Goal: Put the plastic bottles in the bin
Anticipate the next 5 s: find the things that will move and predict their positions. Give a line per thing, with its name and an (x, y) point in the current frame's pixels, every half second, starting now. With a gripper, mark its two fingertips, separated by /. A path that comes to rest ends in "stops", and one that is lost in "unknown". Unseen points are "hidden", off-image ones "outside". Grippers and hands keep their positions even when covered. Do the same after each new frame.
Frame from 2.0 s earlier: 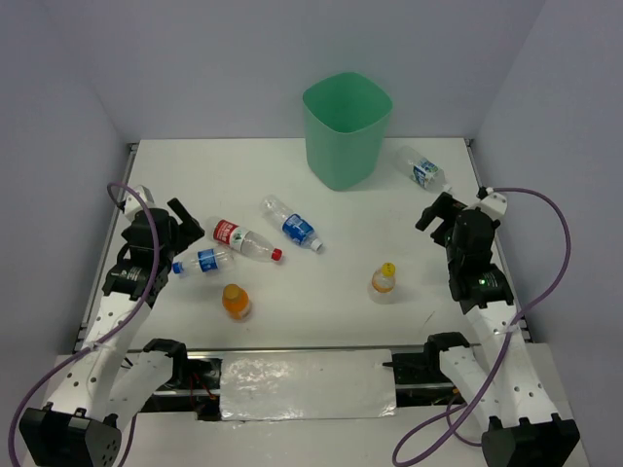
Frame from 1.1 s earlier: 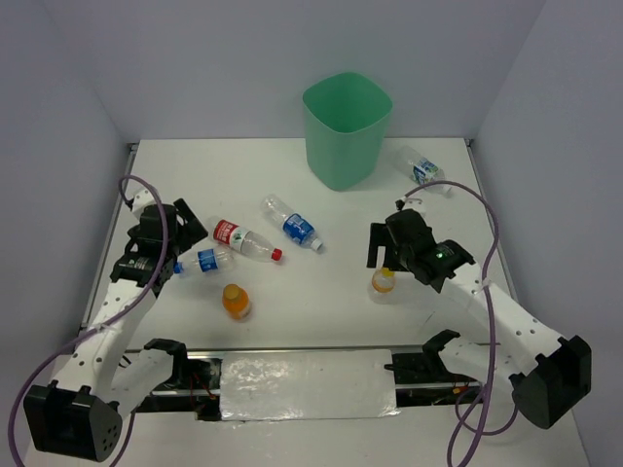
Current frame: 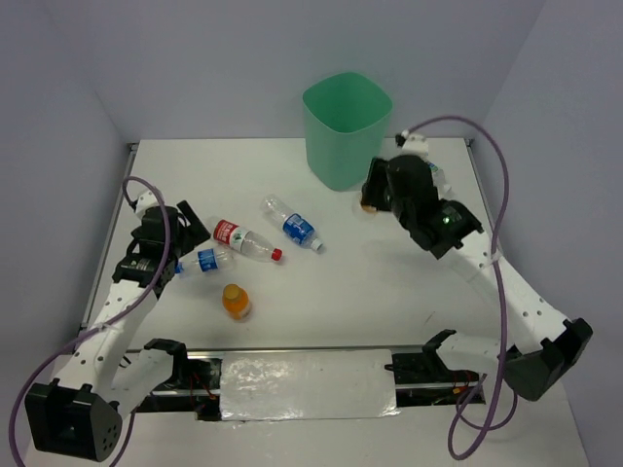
small bottle with blue cap and blue label: (204, 261) (204, 261) (204, 261) (204, 261) (204, 261) (204, 261) (203, 261) (202, 244) (252, 226) (274, 227) (284, 215)
robot's left gripper: (173, 243)/(202, 226) (174, 246)/(203, 230) (176, 247)/(205, 230) (170, 260)/(195, 237) (179, 272)/(198, 245) (187, 275)/(200, 247) (191, 273)/(199, 251) (180, 250)/(190, 228) (240, 220)/(256, 211) (264, 224)/(280, 216) (259, 219)/(281, 210)
robot's right gripper: (365, 186)/(387, 188) (348, 72)/(369, 76) (331, 89)/(365, 88) (336, 171)/(371, 163) (352, 204)/(386, 201) (355, 209)/(388, 206) (360, 210)/(394, 208) (353, 218)/(385, 209) (302, 233)/(321, 212) (264, 247)/(283, 230) (276, 232)/(292, 223)

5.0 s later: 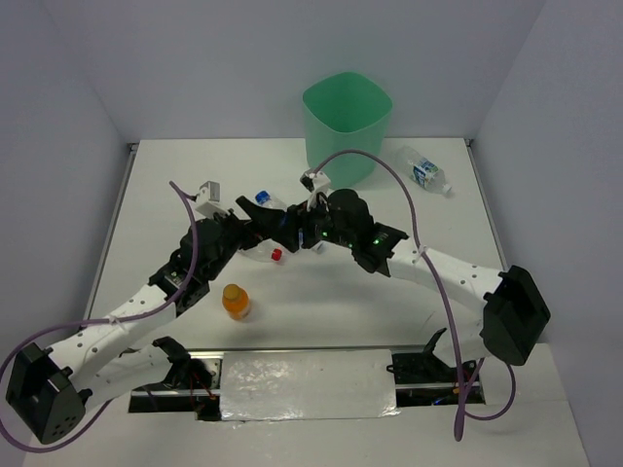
small bottle with blue cap and blue label: (281, 220) (338, 114) (344, 137) hidden hidden hidden hidden hidden hidden hidden hidden
clear bottle with green-blue label: (422, 170) hidden hidden (422, 170) (422, 170) (421, 170) (418, 169) (418, 170) (415, 164) (408, 78) (362, 91)
robot's left gripper: (260, 220)/(282, 210) (205, 205)/(231, 188) (187, 221)/(214, 204) (192, 223)/(220, 208) (189, 222)/(218, 208) (192, 231)/(221, 219) (194, 234)/(223, 222) (194, 235)/(224, 224) (194, 235)/(224, 224) (190, 233)/(220, 222) (189, 237)/(219, 225)
robot's right gripper: (273, 234)/(289, 225) (331, 133)/(352, 131) (332, 96)/(360, 93) (354, 110)/(387, 100) (429, 139)/(462, 130) (416, 172)/(443, 167) (415, 178)/(441, 175) (411, 177)/(436, 174) (408, 180)/(428, 179) (409, 98)/(436, 95) (353, 90)/(386, 83)

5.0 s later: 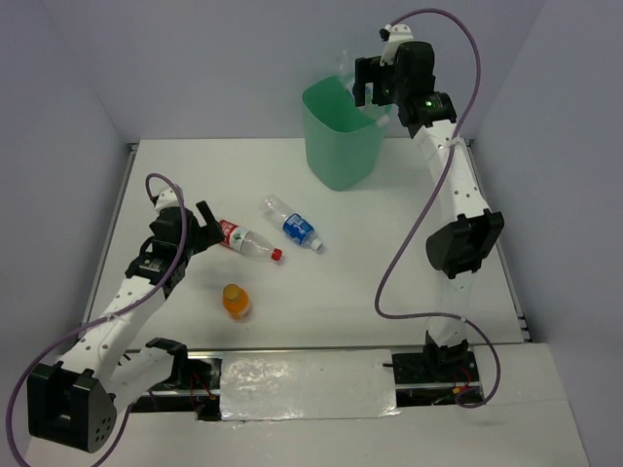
clear bottle with green-blue label: (363, 89) (342, 136) (342, 137) (342, 137) (342, 137) (342, 137) (342, 137) hidden hidden hidden hidden
blue-label bottle with white cap: (292, 224) (292, 224) (292, 224) (290, 224) (286, 218) (287, 176) (329, 85) (350, 77) (348, 134) stops
robot's left gripper: (189, 237)/(219, 225) (189, 239)/(219, 227) (192, 242)/(220, 229) (193, 250)/(220, 235) (192, 253)/(219, 238) (192, 254)/(219, 239) (192, 256)/(219, 240) (196, 249)/(223, 234) (205, 242)/(230, 225) (215, 242)/(238, 224) (231, 224)/(243, 215)
robot's right gripper: (353, 90)/(386, 83) (339, 100)/(373, 88) (300, 205)/(329, 189) (280, 235)/(306, 220) (286, 237)/(312, 226) (294, 218)/(310, 211) (341, 93)/(362, 89) (333, 102)/(364, 95) (356, 133)/(391, 127) (359, 195)/(388, 192) (340, 223)/(363, 213)

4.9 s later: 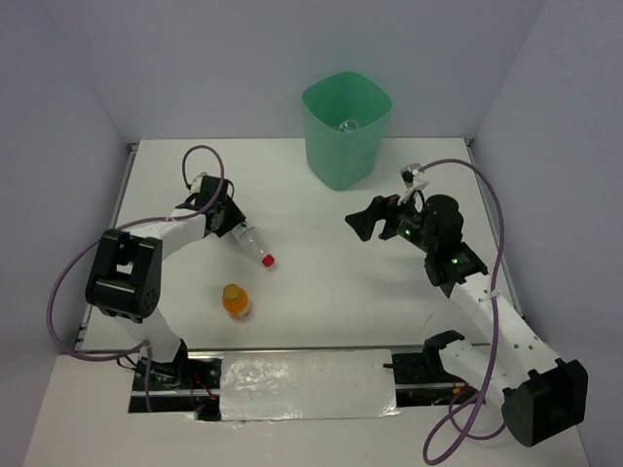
red-label bottle with red cap: (245, 234) (266, 218) (281, 236) (289, 226) (334, 165) (362, 58) (347, 99) (341, 112) stops
orange juice bottle: (236, 302) (236, 302) (236, 302) (236, 302) (236, 302) (236, 302) (236, 302) (236, 302) (236, 302) (237, 302) (257, 290)
robot's left gripper: (230, 227)/(241, 218) (256, 202)/(269, 195) (269, 219)/(282, 215) (261, 218)/(288, 211) (228, 218)/(257, 207) (209, 242)/(239, 231) (214, 258)/(244, 248) (210, 277)/(240, 268) (215, 296)/(247, 290) (222, 297)/(245, 294) (233, 289)/(256, 288)
robot's right gripper: (346, 216)/(371, 208) (307, 248)/(327, 231) (273, 252)/(292, 231) (271, 244)/(286, 232) (319, 180)/(337, 175) (349, 55)/(374, 53) (341, 94)/(373, 89) (355, 87)/(392, 83) (351, 156)/(384, 156) (349, 200)/(380, 199) (313, 252)/(335, 231)

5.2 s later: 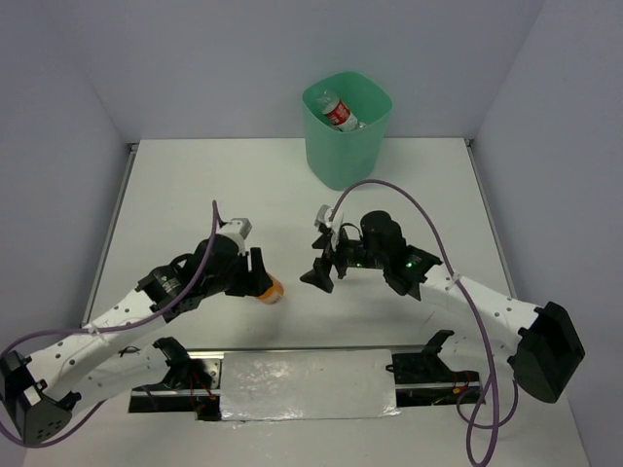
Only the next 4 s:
orange juice bottle: (265, 285) (285, 283) (294, 277) (311, 253) (345, 165) (351, 83) (340, 112) (355, 122) (359, 131)
robot's left gripper: (250, 280)/(271, 282) (274, 278)/(292, 285) (274, 270)/(296, 280) (270, 258)/(297, 267) (247, 246)/(277, 246) (226, 239)/(255, 233) (223, 239)/(253, 233) (213, 243)/(243, 236) (207, 244)/(237, 235)
robot's right gripper: (300, 278)/(311, 247) (283, 306)/(286, 274) (274, 296)/(276, 271) (298, 269)/(308, 248) (326, 156)/(349, 144) (332, 84)/(356, 81) (320, 94)/(350, 91) (389, 123)/(425, 129) (395, 211)/(426, 222)

